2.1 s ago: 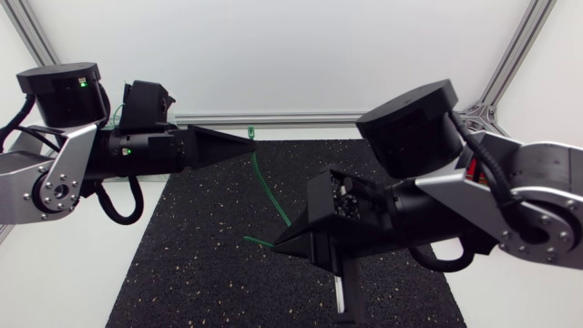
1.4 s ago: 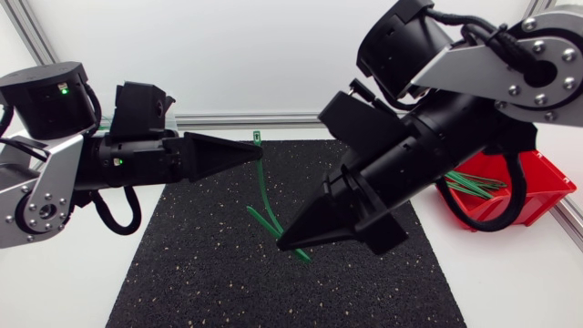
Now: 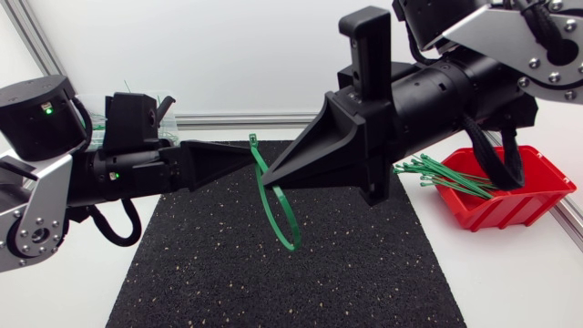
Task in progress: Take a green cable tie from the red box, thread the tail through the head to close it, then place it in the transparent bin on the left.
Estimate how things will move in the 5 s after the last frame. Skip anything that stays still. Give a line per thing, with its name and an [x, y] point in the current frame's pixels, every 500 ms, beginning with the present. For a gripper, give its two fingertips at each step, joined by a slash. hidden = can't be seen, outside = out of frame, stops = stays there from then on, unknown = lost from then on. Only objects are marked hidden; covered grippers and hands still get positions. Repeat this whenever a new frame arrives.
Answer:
robot's left gripper: [261, 157]/[261, 157] [266, 157]/[266, 157] [270, 166]/[270, 166] [268, 163]/[268, 163] [260, 153]/[260, 153] [250, 152]/[250, 152] [249, 156]/[249, 156] [251, 158]/[251, 158] [253, 159]/[253, 159] [254, 160]/[254, 160] [261, 167]/[261, 167]
robot's right gripper: [257, 185]/[257, 185] [257, 187]/[257, 187] [262, 181]/[262, 181] [262, 180]/[262, 180] [258, 176]/[258, 176] [250, 188]/[250, 188] [245, 174]/[245, 174] stops

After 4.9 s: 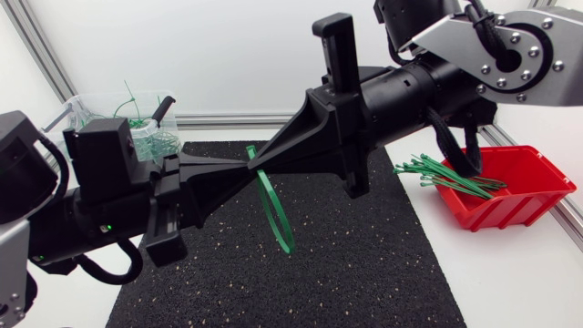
green cable tie: [271, 200] [267, 195] [273, 200] [274, 204] [278, 210] [277, 214] [276, 215] [271, 208] [265, 199] [255, 191] [218, 144]
robot's left gripper: [263, 170]/[263, 170] [256, 162]/[256, 162] [264, 171]/[264, 171] [267, 178]/[267, 178] [269, 182]/[269, 182] [269, 186]/[269, 186] [268, 184]/[268, 184] [263, 178]/[263, 178] [260, 179]/[260, 179] [251, 163]/[251, 163] [210, 126]/[210, 126]
robot's right gripper: [244, 170]/[244, 170] [243, 171]/[243, 171] [243, 163]/[243, 163] [240, 155]/[245, 164] [262, 130]/[273, 158] [239, 144]/[248, 161] [236, 155]/[240, 162] [232, 147]/[232, 148] [226, 154]/[226, 154] [223, 105]/[240, 138] [277, 126]/[309, 170]

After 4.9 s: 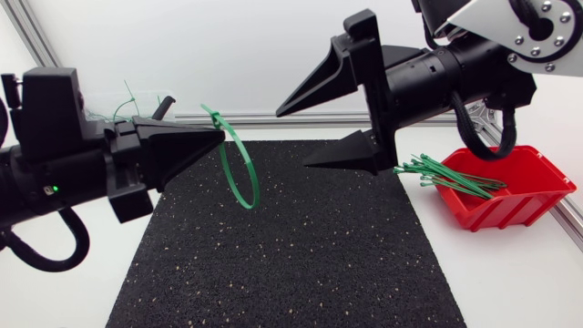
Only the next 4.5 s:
green cable tie: [233, 158] [158, 92] [82, 26] [85, 54] [97, 119] [98, 128] stops
robot's left gripper: [225, 137]/[225, 137] [121, 63]/[121, 63] [59, 6]/[59, 6] [69, 39]/[69, 39] [72, 68]/[89, 72] [61, 64]/[101, 73] [31, 28]/[82, 39] [19, 49]/[78, 63] [20, 102]/[84, 117] [29, 153]/[91, 161]
robot's right gripper: [269, 111]/[298, 166] [319, 140]/[355, 163] [357, 132]/[398, 143] [376, 136]/[420, 145] [380, 140]/[424, 148] [380, 146]/[424, 153] [417, 130]/[464, 134] [471, 141]/[525, 140] [499, 162]/[561, 159] [496, 183]/[559, 180]

